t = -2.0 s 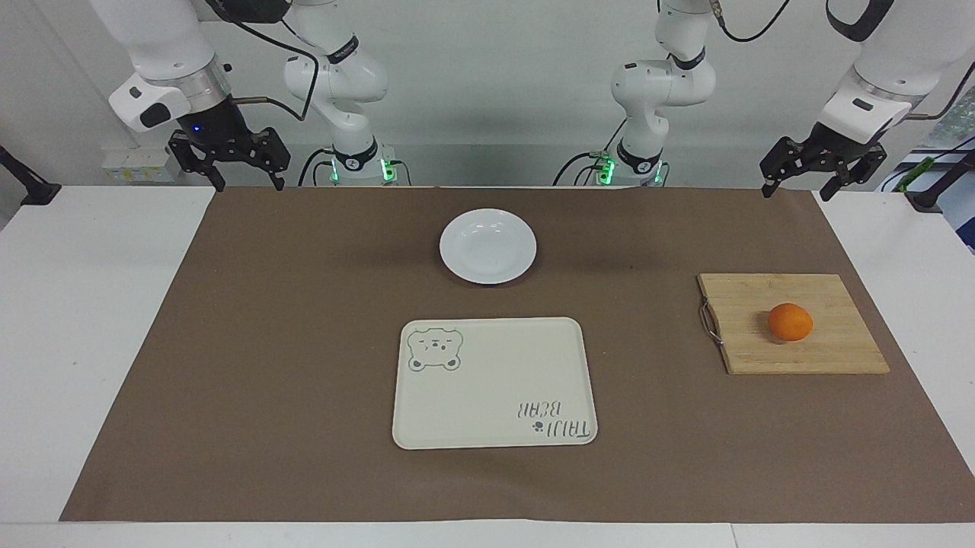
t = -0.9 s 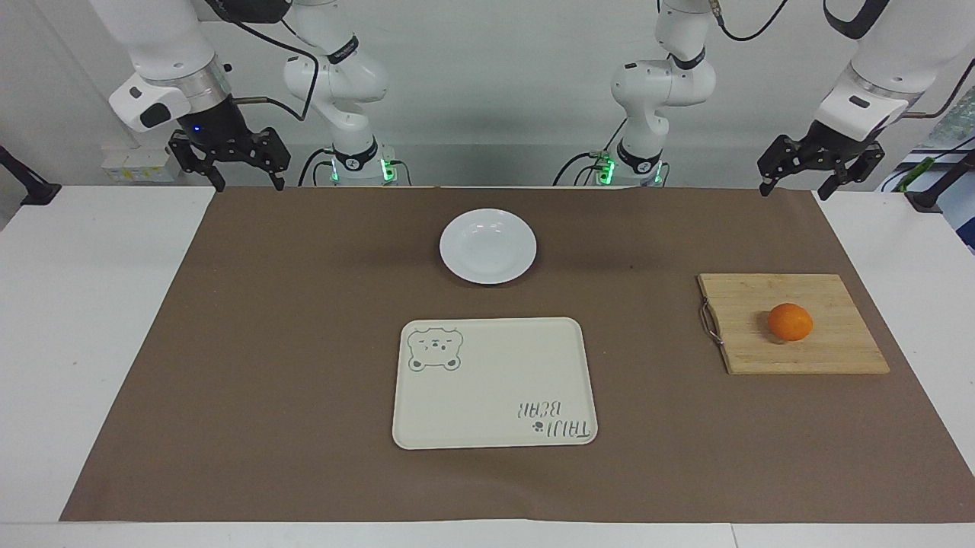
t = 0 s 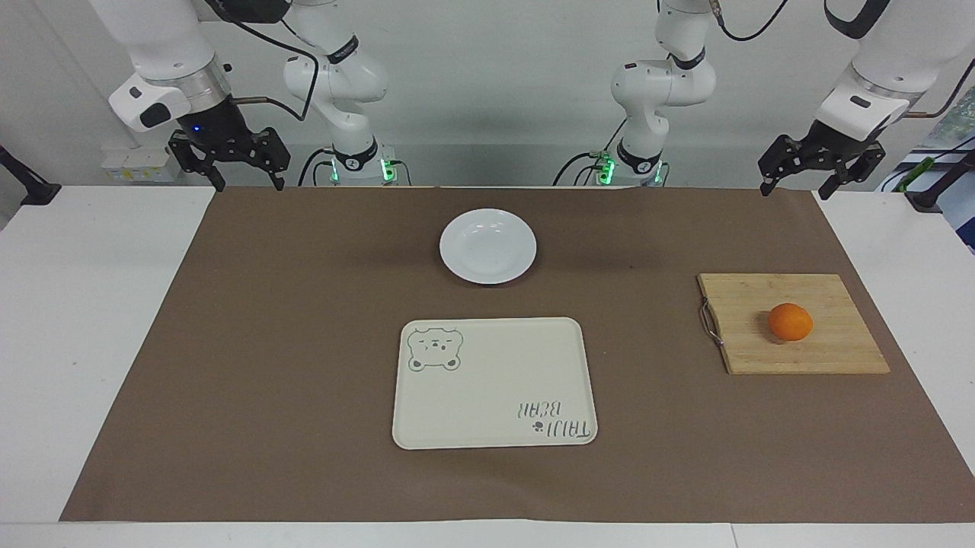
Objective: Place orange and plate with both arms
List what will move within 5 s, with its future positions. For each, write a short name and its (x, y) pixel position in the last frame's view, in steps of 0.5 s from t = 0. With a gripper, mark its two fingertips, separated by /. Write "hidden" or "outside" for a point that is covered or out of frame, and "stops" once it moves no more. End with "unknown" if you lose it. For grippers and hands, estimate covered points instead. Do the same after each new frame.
robot's left gripper: (769, 191)/(823, 194) (769, 191)/(823, 194) (769, 191)/(824, 194) (778, 191)/(831, 193) (789, 229)/(841, 229) (804, 286)/(854, 286) (788, 325)/(834, 325) (778, 328)/(823, 329) (771, 329)/(814, 330) stops

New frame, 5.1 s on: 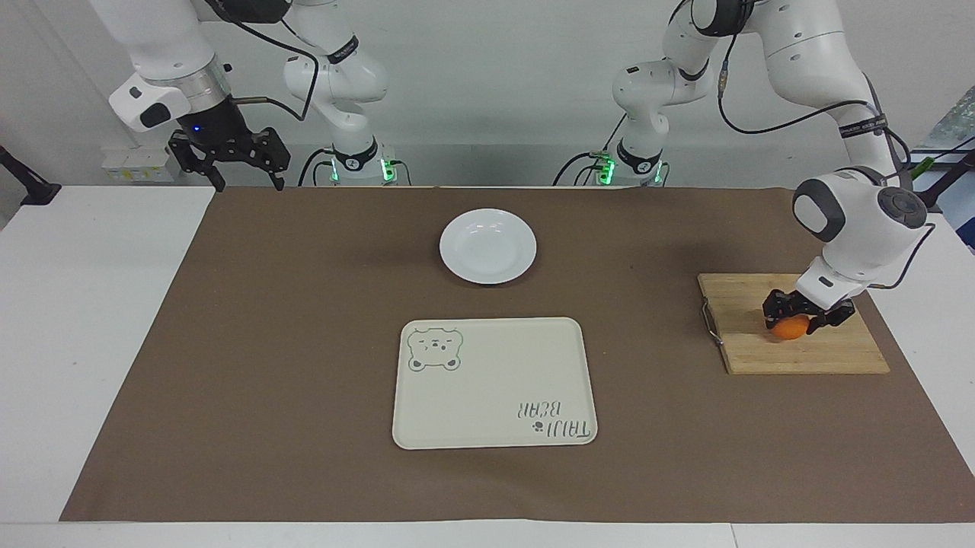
orange: (789, 321) (786, 311) (739, 281) (679, 256) (620, 239) (557, 231) (514, 236) (502, 241) (494, 241) stops
robot's left gripper: (774, 327)/(810, 331) (770, 317)/(805, 321) (722, 283)/(758, 285) (659, 263)/(695, 263) (605, 248)/(639, 246) (548, 235)/(582, 233) (492, 247)/(523, 244) (486, 251)/(515, 249) (474, 247)/(511, 244) (507, 238)/(547, 232) (610, 245)/(656, 244)
robot's right gripper: (224, 187)/(278, 186) (224, 187)/(278, 186) (224, 187)/(278, 186) (225, 187)/(280, 186) (226, 186)/(281, 185) (230, 184)/(285, 183) (234, 181)/(287, 180) (272, 208)/(319, 203) (331, 221)/(370, 208) (386, 251)/(418, 237) (414, 261)/(438, 243)

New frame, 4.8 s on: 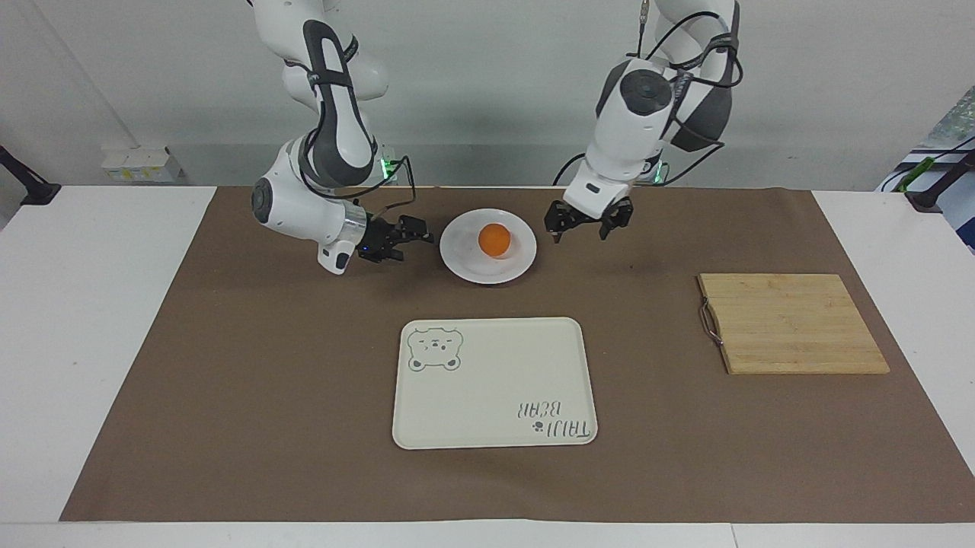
orange: (494, 239) (494, 239) (496, 238) (515, 236) (510, 244) (504, 235) (477, 234) (428, 252) (391, 273) (415, 300) (466, 329)
white plate: (487, 245) (487, 245) (491, 244) (497, 241) (487, 241) (480, 238) (458, 249) (411, 270) (368, 285) (389, 311) (440, 338)
robot's left gripper: (558, 241)/(601, 238) (671, 238)/(720, 240) (735, 206)/(789, 209) (751, 198)/(804, 201) (762, 197)/(815, 200) (758, 197)/(811, 200) (760, 197)/(812, 200) (757, 199)/(810, 203) (766, 204)/(820, 207) stops
robot's right gripper: (403, 256)/(431, 240) (431, 262)/(455, 243) (448, 257)/(467, 242) (460, 245)/(463, 244) (452, 241)/(453, 240) (443, 239)/(444, 238) (420, 251)/(421, 250) (370, 270)/(371, 269) (329, 279)/(329, 278) (352, 301)/(353, 300) (400, 321)/(401, 321)

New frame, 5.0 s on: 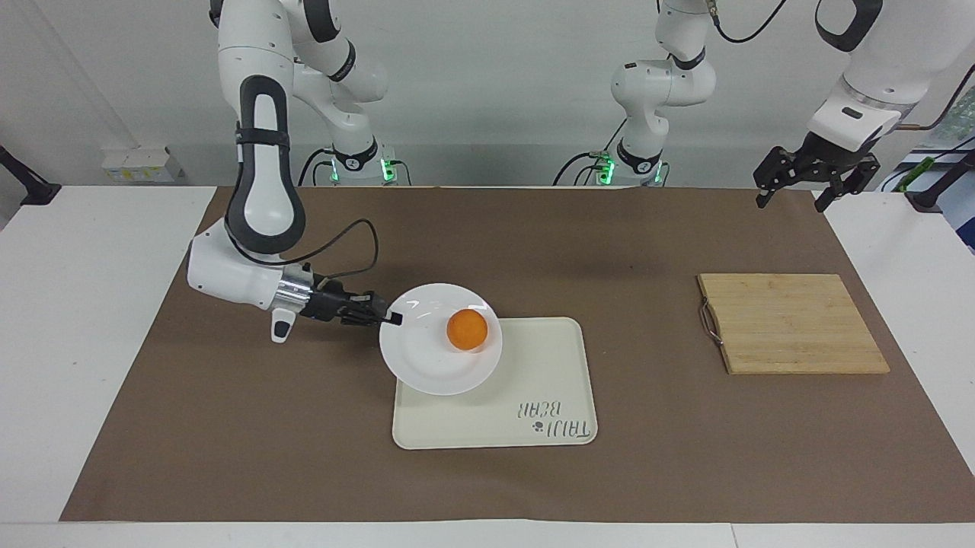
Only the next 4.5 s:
orange: (466, 329) (507, 366) (519, 368) stops
white plate: (440, 338) (481, 375) (496, 379) stops
robot's right gripper: (400, 321)/(401, 321) (439, 353)/(440, 353) (448, 360)/(454, 358) (367, 357)/(399, 343) (282, 367)/(326, 354) (232, 356)/(283, 349) (221, 295)/(273, 294) (216, 241)/(270, 240) (212, 225)/(267, 225) (213, 227)/(268, 226)

